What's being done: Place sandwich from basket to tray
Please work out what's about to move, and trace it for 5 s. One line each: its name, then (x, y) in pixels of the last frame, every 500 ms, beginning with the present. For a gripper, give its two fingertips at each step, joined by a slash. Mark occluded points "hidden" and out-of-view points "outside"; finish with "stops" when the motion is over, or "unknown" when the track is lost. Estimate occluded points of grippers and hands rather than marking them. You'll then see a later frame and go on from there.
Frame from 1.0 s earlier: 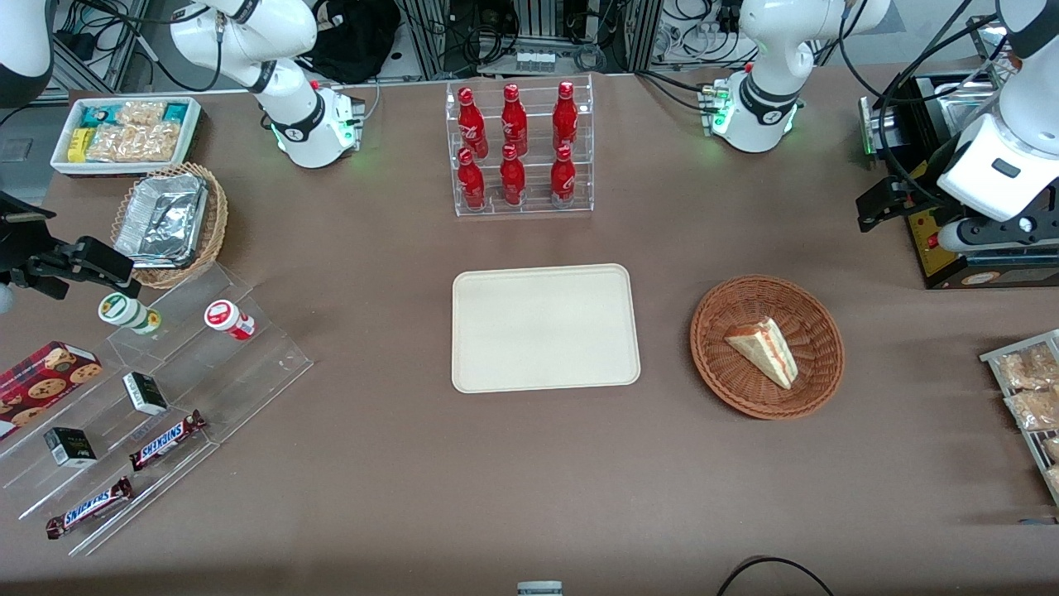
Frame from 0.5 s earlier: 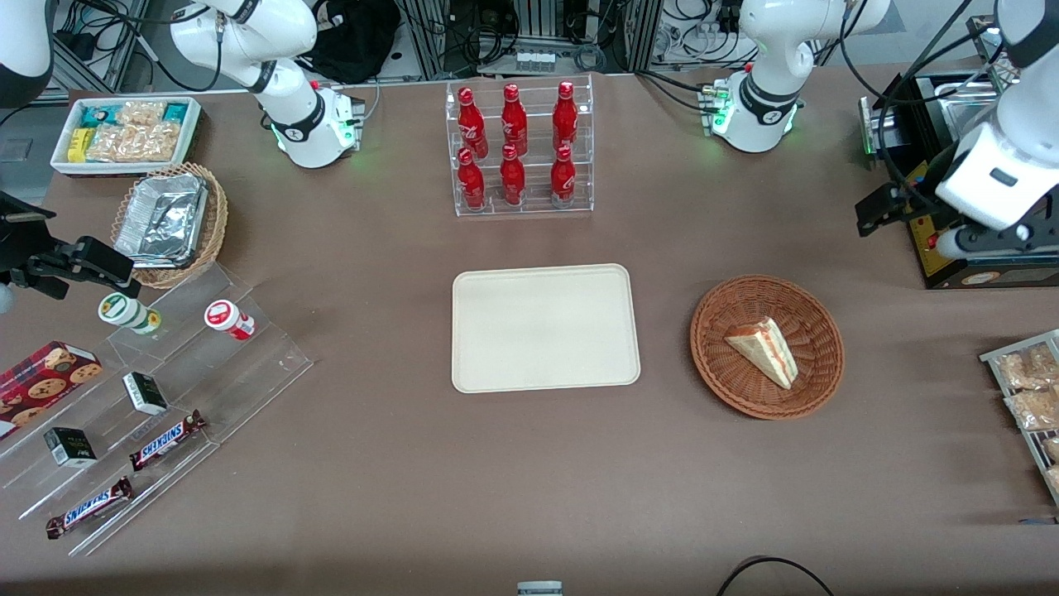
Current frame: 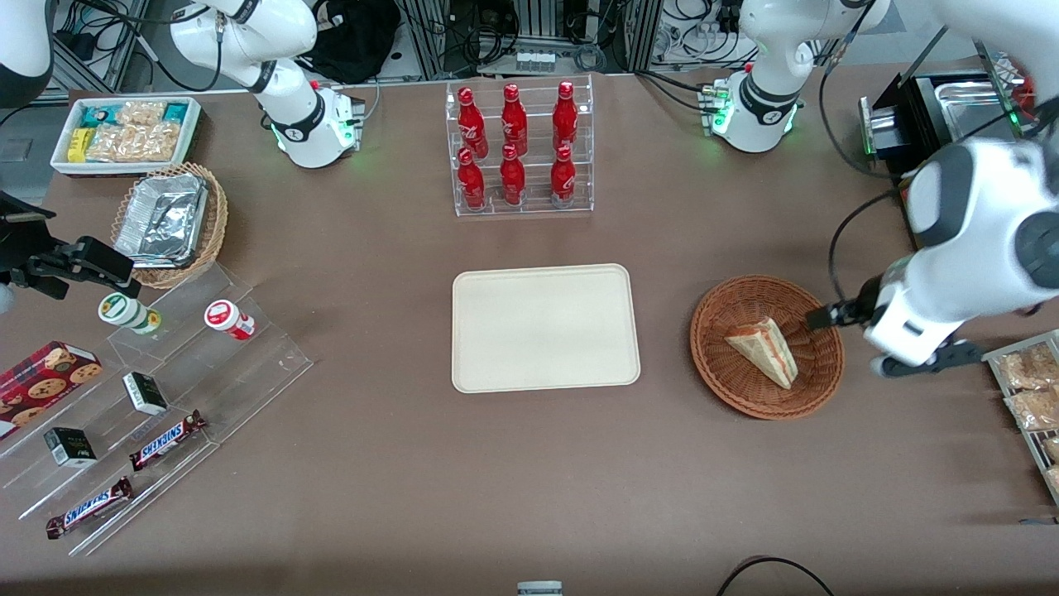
triangular sandwich: (763, 351) (763, 351) (763, 351) (765, 353) (767, 355) (751, 351) (709, 339) (624, 335) (556, 329) (542, 326) (539, 329)
gripper: (813, 324)/(867, 312) (776, 352)/(810, 318) (768, 351)/(795, 315) (753, 346)/(779, 313) (751, 348)/(770, 323) (775, 341)/(781, 333) (732, 312)/(738, 307) (610, 303)/(617, 300) (550, 303)/(558, 302) (542, 302)/(548, 301) (536, 308)/(545, 307)

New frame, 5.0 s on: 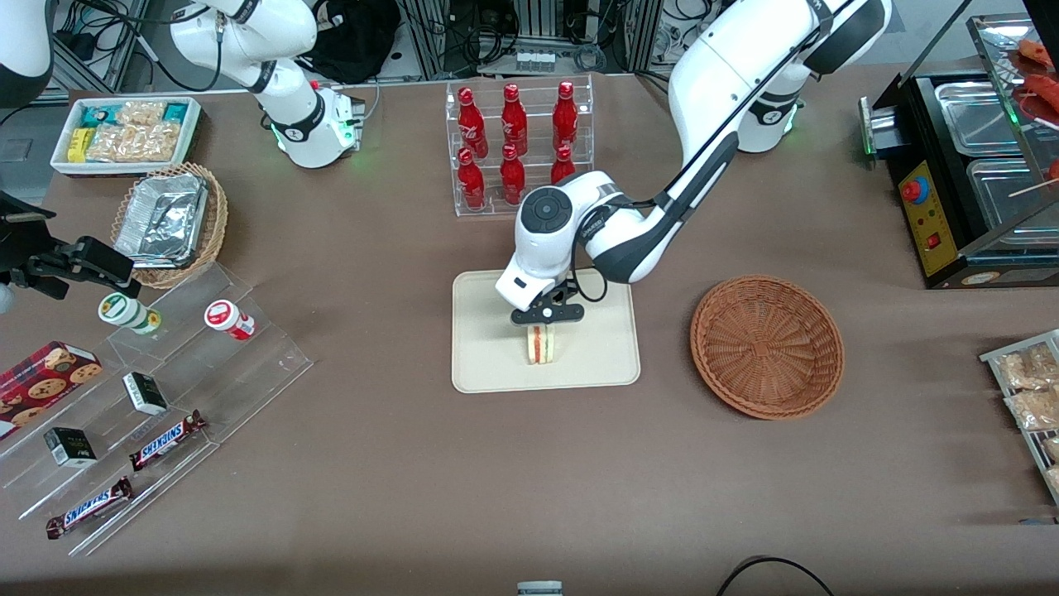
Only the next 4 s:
gripper: (536, 308)/(544, 307) (525, 311)/(553, 307) (528, 314)/(575, 299) (620, 313)/(668, 286) (715, 292)/(767, 267) (786, 246)/(847, 228) (842, 229)/(905, 216) (858, 223)/(922, 210) (873, 228)/(941, 215)

